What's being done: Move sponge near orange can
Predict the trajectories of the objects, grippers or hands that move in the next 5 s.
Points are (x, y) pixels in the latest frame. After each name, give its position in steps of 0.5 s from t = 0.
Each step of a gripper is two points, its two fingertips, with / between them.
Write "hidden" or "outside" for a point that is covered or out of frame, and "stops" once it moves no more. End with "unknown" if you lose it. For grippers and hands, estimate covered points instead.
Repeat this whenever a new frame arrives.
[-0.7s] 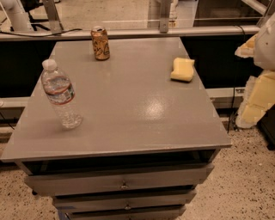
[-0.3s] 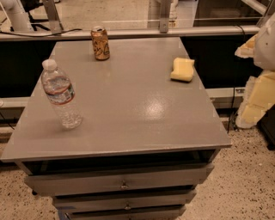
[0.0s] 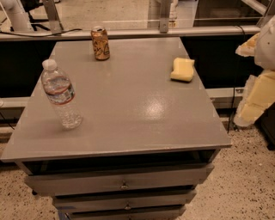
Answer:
yellow sponge: (183, 70) (183, 70) (183, 70) (183, 70) (183, 70) (183, 70) (183, 70) (185, 68) (185, 64) (181, 59) (165, 53)
robot gripper: (240, 123)/(237, 52) (214, 109)/(221, 48) (192, 93)/(207, 42) (173, 78)/(195, 38) (165, 73)/(188, 43) (171, 75)/(192, 47) (175, 77)/(195, 55) (179, 77)/(187, 63) (180, 74)/(184, 64) (177, 70)/(180, 60) (162, 64)/(164, 54)

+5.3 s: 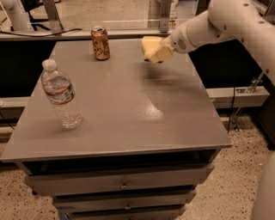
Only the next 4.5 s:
yellow sponge: (153, 49) (134, 50) (120, 51) (117, 52) (116, 52) (116, 51) (118, 48) (117, 57) stops
robot gripper: (151, 60)/(153, 50) (134, 61)/(134, 52) (119, 61)/(120, 52) (117, 63)/(117, 53) (116, 63)/(116, 54) (116, 62)/(116, 52) (117, 58)/(118, 49) (116, 64)/(126, 44) (120, 67)/(137, 36) (141, 63)/(152, 32)

